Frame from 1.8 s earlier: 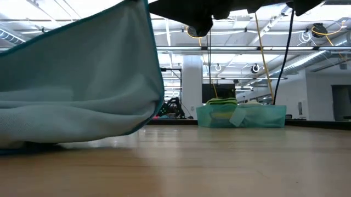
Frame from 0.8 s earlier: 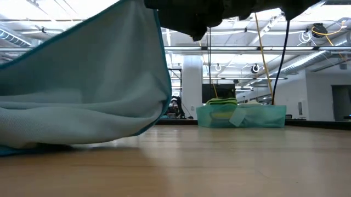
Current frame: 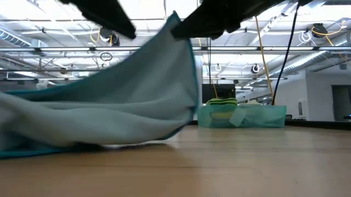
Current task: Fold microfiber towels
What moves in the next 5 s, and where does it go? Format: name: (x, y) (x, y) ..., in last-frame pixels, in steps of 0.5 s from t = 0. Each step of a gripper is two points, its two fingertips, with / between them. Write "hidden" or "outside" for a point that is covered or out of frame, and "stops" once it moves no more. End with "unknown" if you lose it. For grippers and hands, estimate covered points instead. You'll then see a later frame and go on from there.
grey microfiber towel with teal trim: (104, 105) (129, 107) (132, 107) (137, 96) (142, 85) (147, 74) (140, 63) (160, 52) (159, 30) (159, 58) (160, 77)
robot's left gripper: (137, 36)/(136, 30) (68, 77)/(57, 84) (15, 101)/outside (24, 122)/(14, 129) (21, 80)/(20, 81) outside outside outside outside outside (95, 30)/(95, 30)
robot's right gripper: (169, 36)/(169, 36) (204, 37)/(204, 37) (207, 38)/(207, 38) (207, 38)/(207, 38) (203, 27)/(203, 27) outside outside outside outside outside (213, 24)/(213, 24)

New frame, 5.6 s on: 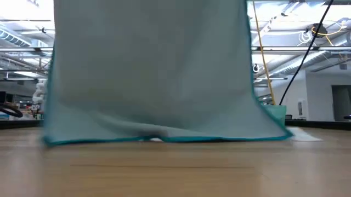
grey microfiber towel with teal trim: (154, 63) (168, 78) (189, 102) (201, 107) (202, 108) (202, 113) (202, 118) (202, 121) (201, 123) (198, 125) (197, 127)
robot's left gripper: outside outside (108, 21)/(108, 21) (136, 7)/(135, 7) (138, 59)/(138, 59) (141, 64)/(141, 64) (134, 81)/(134, 81) (131, 83)/(131, 83) (126, 78)/(126, 78) (120, 74)/(120, 74) (122, 79)/(122, 79)
robot's right gripper: outside outside (223, 15)/(223, 15) (243, 35)/(243, 36) (248, 56)/(248, 56) (249, 61)/(249, 61) (250, 68)/(250, 68) (260, 90)/(260, 90) (270, 96)/(270, 96) (272, 106)/(272, 106) (278, 111)/(278, 112)

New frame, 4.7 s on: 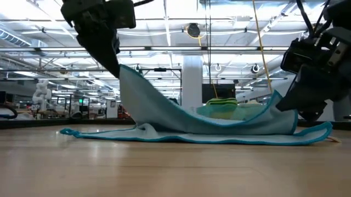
robot's left gripper: (120, 75)/(120, 75) (120, 81)/(120, 81) (118, 82)/(117, 81) (114, 83)/(114, 82) (110, 85)/(108, 84) (113, 84)/(111, 83) (114, 83)/(113, 82) (107, 72)/(106, 72) (99, 77)/(98, 77) (99, 93)/(97, 92) (94, 88)/(88, 84)
robot's right gripper: (277, 110)/(276, 110) (279, 111)/(278, 113) (288, 110)/(285, 116) (313, 104)/(301, 118) (317, 103)/(299, 111) (313, 123)/(295, 119) (307, 125)/(306, 125) (301, 87)/(300, 87) (317, 92)/(316, 92) (329, 98)/(319, 100) (315, 88)/(299, 94)

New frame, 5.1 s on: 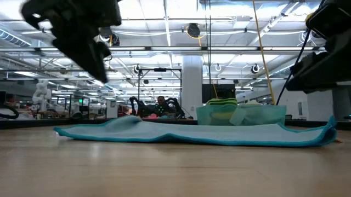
grey microfiber towel with teal trim: (196, 132) (195, 132) (190, 133) (191, 134) (178, 133) (162, 132) (147, 131) (132, 130) stops
robot's left gripper: (103, 84)/(98, 81) (140, 109)/(140, 111) (125, 125)/(125, 129) (114, 111)/(114, 114) (146, 107)/(147, 107) (121, 140)/(120, 143) (121, 94)/(122, 96) (174, 72)/(176, 70) (223, 102)/(241, 108) (221, 132)/(235, 139) (220, 141)/(225, 144)
robot's right gripper: (302, 83)/(290, 89) (248, 96)/(247, 98) (246, 137)/(245, 137) (258, 146)/(257, 146) (251, 108)/(251, 108) (265, 115)/(261, 116) (246, 93)/(244, 95) (248, 108)/(246, 108) (253, 96)/(251, 96) (257, 94)/(254, 93) (259, 95)/(255, 94)

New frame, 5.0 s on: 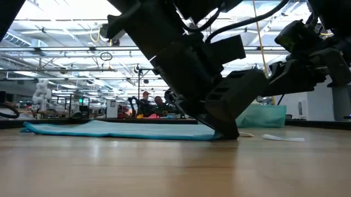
grey microfiber towel with teal trim: (132, 130) (156, 121) (154, 109) (144, 109) (130, 107) (104, 100) (81, 88) (77, 99) (86, 112) (90, 121) (90, 128)
robot's left gripper: (220, 141)/(225, 144) (217, 91)/(218, 91) (181, 68)/(181, 68) (157, 70)/(157, 70) (144, 72)/(144, 72) (102, 57)/(102, 57) (17, 18)/(17, 18) (44, 38)/(44, 38) (63, 77)/(63, 78) (68, 101)/(68, 102) (71, 109)/(72, 111)
robot's right gripper: (259, 95)/(255, 94) (268, 95)/(258, 95) (265, 115)/(245, 104) (246, 139)/(228, 122) (237, 129)/(233, 126) (199, 71)/(198, 71) (176, 27)/(176, 28) (150, 62)/(151, 62) (155, 80)/(155, 80) (151, 104)/(152, 104) (152, 104)/(153, 104)

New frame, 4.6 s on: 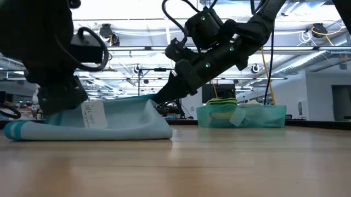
grey microfiber towel with teal trim: (90, 123) (89, 129) (89, 129) (95, 129) (104, 129) (110, 130) (108, 130) (106, 131) (106, 131) (104, 130) (101, 130)
robot's left gripper: (69, 103)/(69, 104) (71, 108)/(72, 111) (82, 76)/(87, 82) (79, 101)/(82, 104) (68, 129)/(68, 129) (84, 107)/(84, 107) (113, 85)/(114, 84) (100, 116)/(94, 124) (77, 125)/(66, 140) (73, 133)/(69, 138) (64, 135)/(63, 136)
robot's right gripper: (152, 104)/(152, 104) (153, 104)/(155, 103) (145, 96)/(146, 97) (134, 121)/(134, 121) (150, 130)/(150, 130) (138, 96)/(138, 96) (157, 129)/(157, 129) (182, 108)/(182, 108) (187, 115)/(184, 113) (177, 139)/(173, 133) (174, 130)/(174, 130)

